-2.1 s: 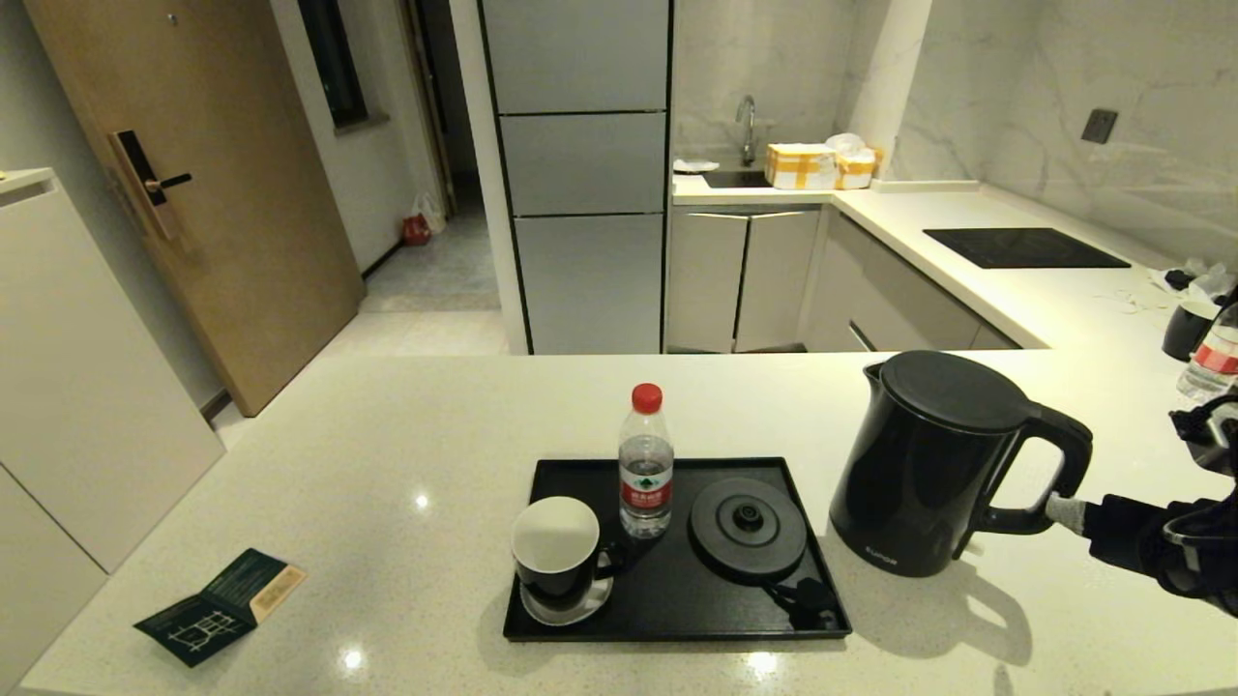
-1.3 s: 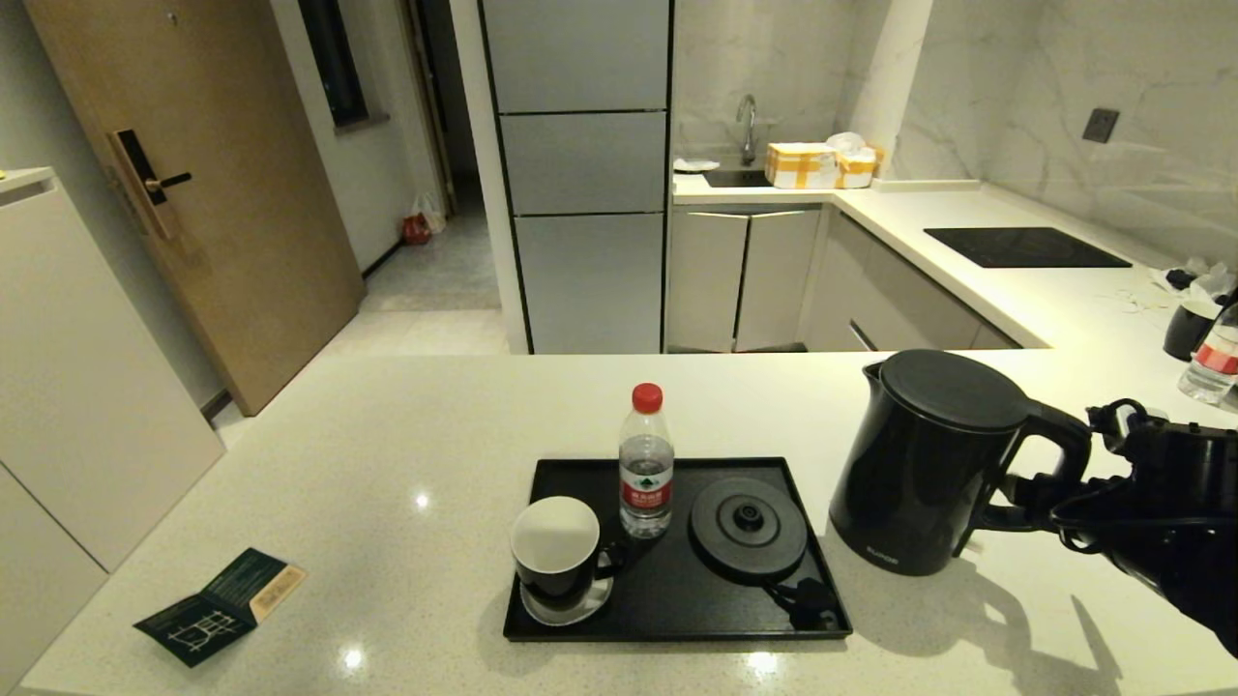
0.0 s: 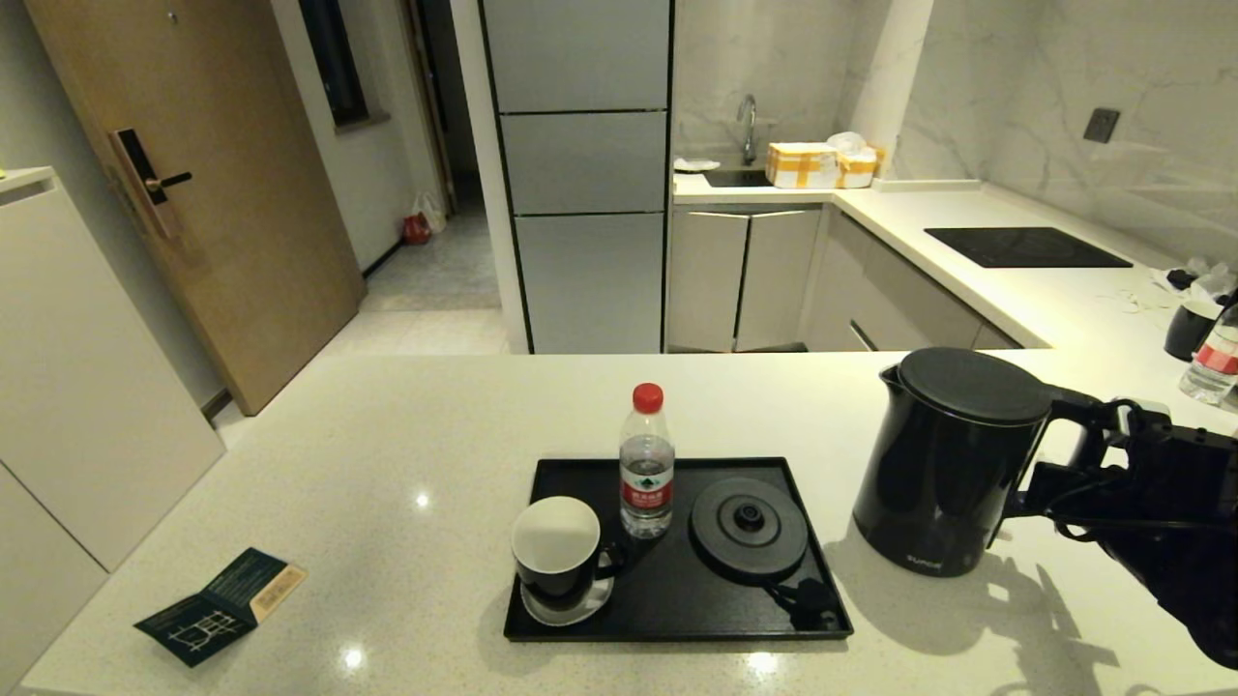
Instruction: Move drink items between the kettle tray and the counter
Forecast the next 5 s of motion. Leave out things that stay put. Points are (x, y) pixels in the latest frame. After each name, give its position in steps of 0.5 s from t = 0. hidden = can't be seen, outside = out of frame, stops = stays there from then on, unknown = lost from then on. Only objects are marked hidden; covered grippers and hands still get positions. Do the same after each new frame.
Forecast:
black electric kettle: (961, 458) (953, 446) (944, 433) (835, 442) (796, 443) (787, 449) stops
robot's right gripper: (1071, 480) (1085, 449) (1052, 424) (939, 417) (892, 422) (884, 439) (889, 440) (876, 448) (874, 455) (879, 451) (885, 453)

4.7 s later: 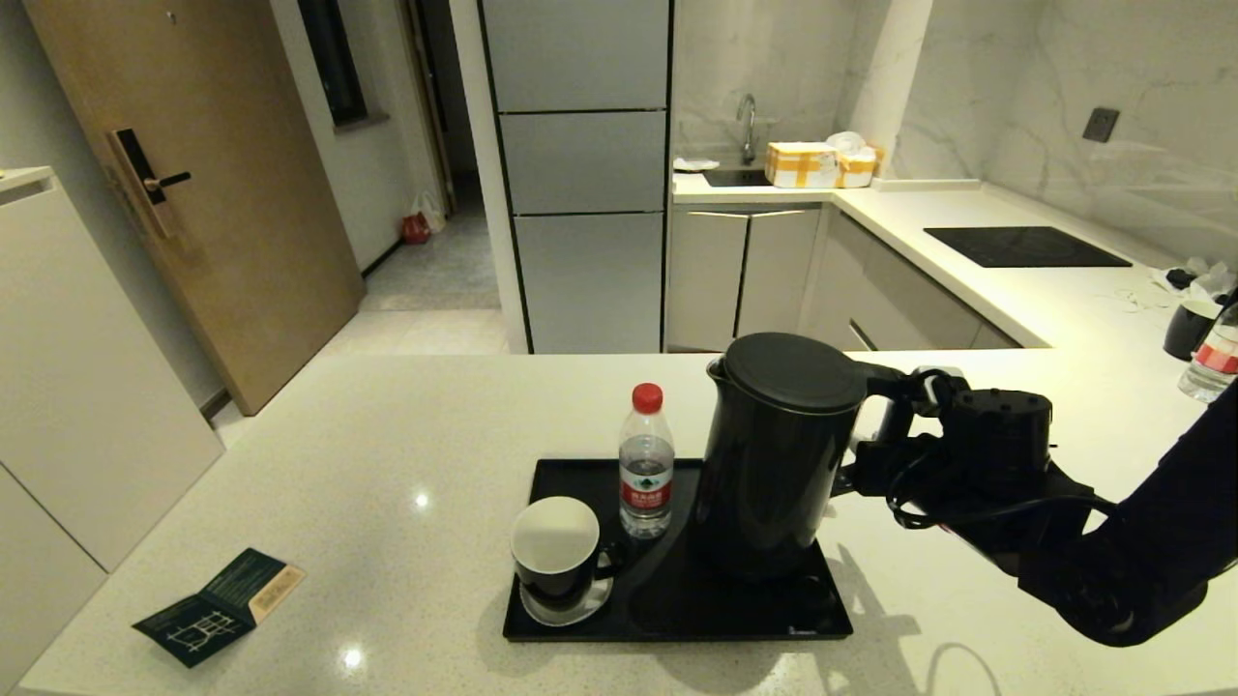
robot's right gripper: (881, 447) (879, 454) (858, 458) (877, 456) (897, 444) (872, 442) (866, 441) (869, 451) (877, 451) stops

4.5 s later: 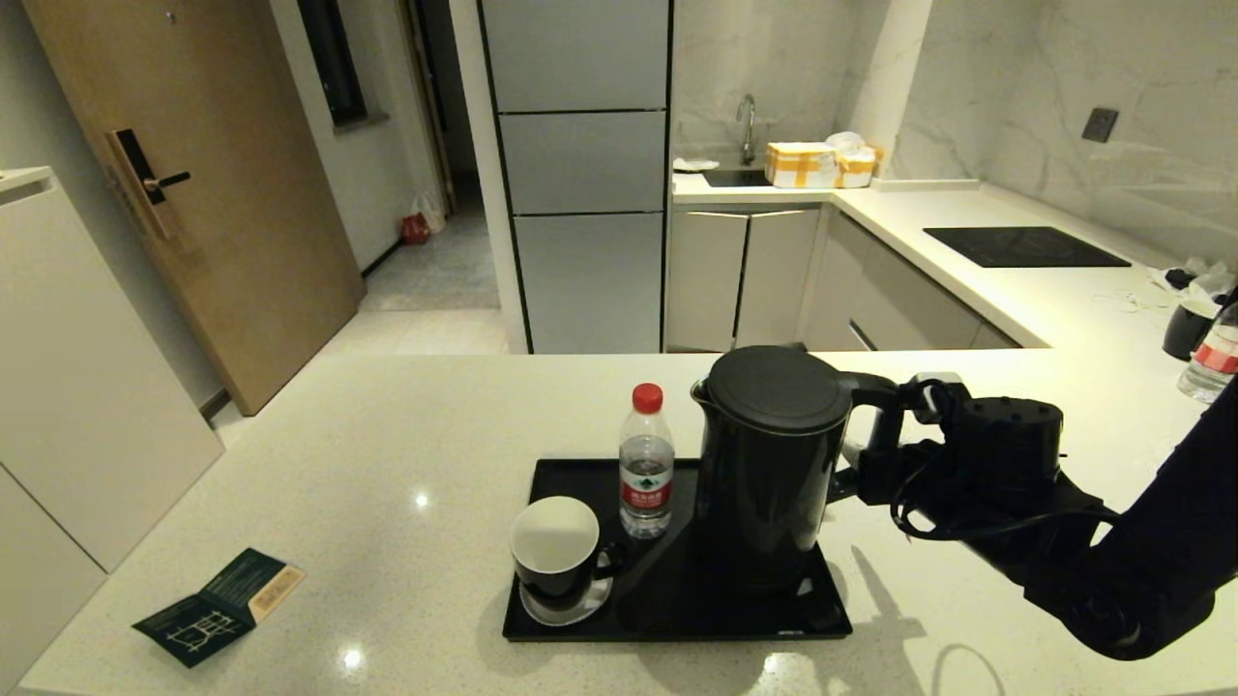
robot's right gripper: (879, 450) (879, 450) (924, 446) (999, 422) outside outside outside outside outside outside outside

